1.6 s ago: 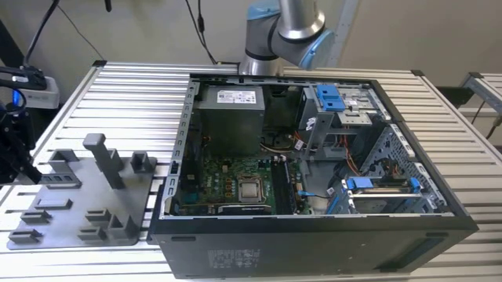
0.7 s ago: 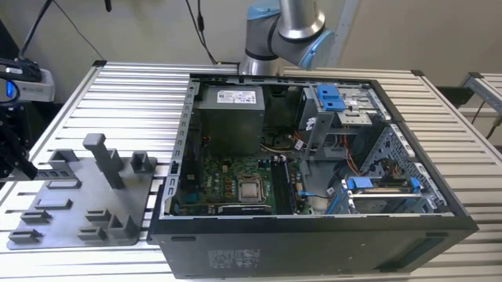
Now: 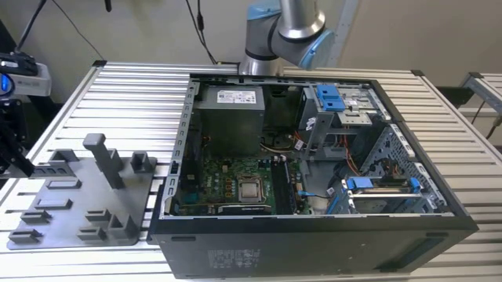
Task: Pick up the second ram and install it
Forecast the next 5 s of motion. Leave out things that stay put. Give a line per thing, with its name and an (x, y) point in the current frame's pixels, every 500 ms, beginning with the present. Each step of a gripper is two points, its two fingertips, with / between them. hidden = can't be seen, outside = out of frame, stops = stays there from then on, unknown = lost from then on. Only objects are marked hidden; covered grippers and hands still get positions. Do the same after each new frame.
RAM stick: (20, 171) (18, 168) (15, 166) (12, 162) (9, 159) (5, 156) (4, 154) (2, 151) (0, 148) (0, 144) (0, 140)
gripper: (26, 176)/(24, 179) (24, 174)/(22, 176) (21, 172)/(19, 174) (17, 168)/(16, 171) (14, 165)/(12, 167) (11, 161)/(9, 164) (8, 159)/(7, 161) (7, 157)/(5, 159) (3, 153)/(1, 155) outside outside

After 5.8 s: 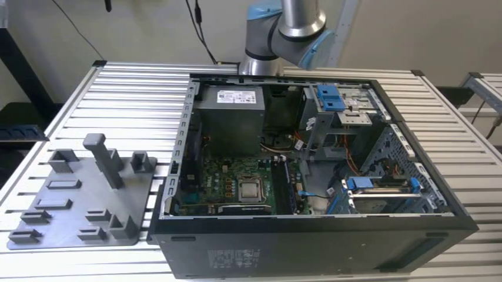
RAM stick: (0, 133) (0, 129) (0, 125) (0, 122) (0, 122) (0, 122) (0, 122) (1, 122) (4, 122) (11, 123) (18, 123)
gripper: outside outside outside outside outside outside outside outside (2, 127)/outside (10, 127)/(8, 130) (18, 127)/(16, 130)

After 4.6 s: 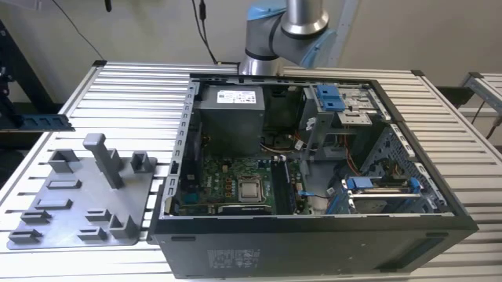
RAM stick: (13, 123) (20, 123) (27, 123) (33, 123) (39, 123) (45, 123) (51, 123) (56, 123) (64, 123) (71, 123) (77, 123)
gripper: (11, 127)/(9, 130) (19, 127)/(17, 130) (28, 127)/(26, 130) (36, 127)/(34, 130) (41, 127)/(40, 130) (47, 127)/(45, 129) (50, 127)/(49, 129) (56, 127)/(54, 129) (63, 127)/(62, 129) (72, 127)/(71, 129) (78, 127)/(77, 129)

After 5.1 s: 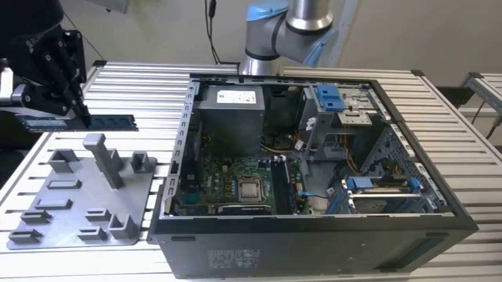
RAM stick: (78, 123) (81, 123) (84, 123) (87, 123) (91, 123) (99, 123) (111, 123) (120, 123) (127, 123) (133, 123) (138, 123)
gripper: (79, 127)/(78, 129) (83, 127)/(82, 129) (86, 127)/(85, 129) (88, 127)/(87, 129) (93, 126)/(92, 129) (100, 126)/(99, 129) (111, 126)/(111, 129) (122, 126)/(121, 129) (130, 126)/(129, 129) (136, 126)/(135, 128) (141, 126)/(141, 128)

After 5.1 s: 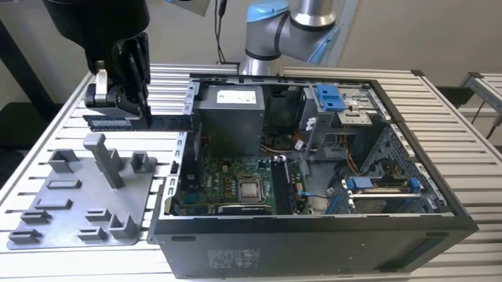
RAM stick: (139, 123) (151, 123) (163, 123) (175, 123) (183, 123) (191, 123) (196, 123) (203, 123) (210, 123) (216, 123) (222, 123)
gripper: (143, 126)/(142, 128) (152, 126)/(151, 128) (164, 126)/(163, 128) (175, 126)/(175, 128) (185, 126)/(184, 128) (191, 125)/(191, 128) (196, 125)/(196, 128) (202, 125)/(202, 128) (210, 125)/(210, 128) (218, 125)/(218, 128) (224, 125)/(224, 128)

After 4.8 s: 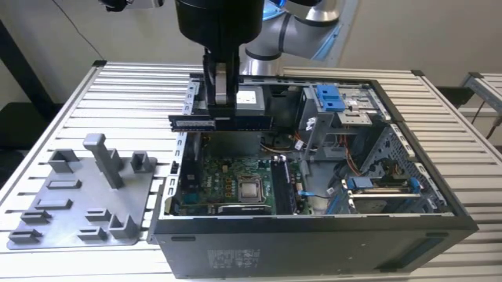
RAM stick: (220, 123) (225, 123) (230, 123) (236, 123) (244, 123) (257, 124) (266, 124) (274, 124) (282, 124) (289, 124) (296, 124)
gripper: (222, 125)/(222, 128) (227, 125)/(227, 127) (231, 125)/(231, 127) (235, 125)/(235, 127) (244, 125)/(245, 127) (257, 125)/(257, 127) (268, 125)/(268, 127) (276, 125)/(276, 127) (282, 125)/(283, 127) (288, 125)/(289, 127) (295, 124)/(296, 127)

